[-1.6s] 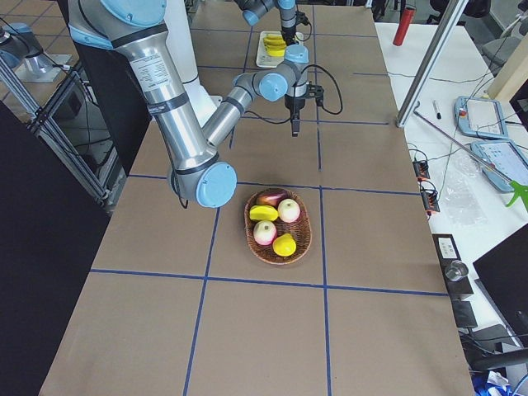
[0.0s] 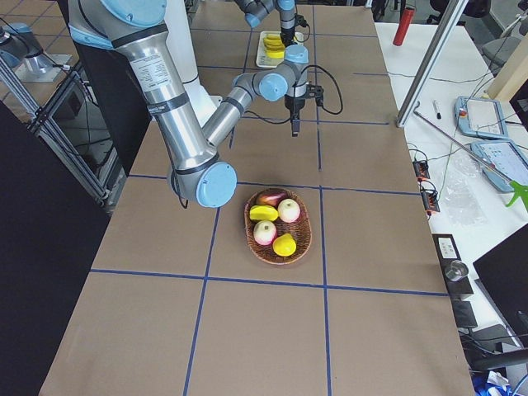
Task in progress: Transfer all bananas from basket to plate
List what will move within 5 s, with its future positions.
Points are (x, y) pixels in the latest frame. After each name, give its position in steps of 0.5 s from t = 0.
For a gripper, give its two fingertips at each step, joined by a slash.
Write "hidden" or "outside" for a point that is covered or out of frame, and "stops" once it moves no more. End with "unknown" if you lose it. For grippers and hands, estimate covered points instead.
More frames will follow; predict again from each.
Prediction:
robot's left gripper: (287, 51)/(291, 54) (289, 47)/(293, 52) (291, 37)/(298, 45) (296, 15)/(298, 24) outside outside outside outside stops
robot's right gripper: (293, 121)/(294, 136) (293, 120)/(294, 135) (294, 119)/(296, 134) (300, 126)/(302, 141) (306, 147)/(313, 165) (303, 181)/(313, 203) (283, 213)/(292, 239) (272, 224)/(279, 251) (270, 226)/(275, 253) stops

